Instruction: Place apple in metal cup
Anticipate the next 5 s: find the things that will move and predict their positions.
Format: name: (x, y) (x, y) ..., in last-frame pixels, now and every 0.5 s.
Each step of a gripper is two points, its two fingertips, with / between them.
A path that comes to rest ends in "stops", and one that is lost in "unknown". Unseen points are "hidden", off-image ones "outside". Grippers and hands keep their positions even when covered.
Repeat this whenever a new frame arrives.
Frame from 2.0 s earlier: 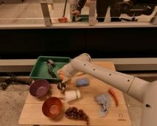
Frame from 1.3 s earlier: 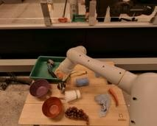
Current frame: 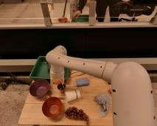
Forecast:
small red-orange apple: (57, 82) (59, 84) (61, 85) stops
robot's right gripper: (58, 83)/(57, 83) (59, 84)/(58, 84) (61, 85)/(60, 85) (61, 86)/(60, 86) (61, 86)/(60, 87) (61, 87)/(60, 87) (65, 87)/(55, 87) (68, 86)/(51, 86) (69, 86)/(52, 86) (69, 86)/(52, 85) (69, 86)/(52, 85)

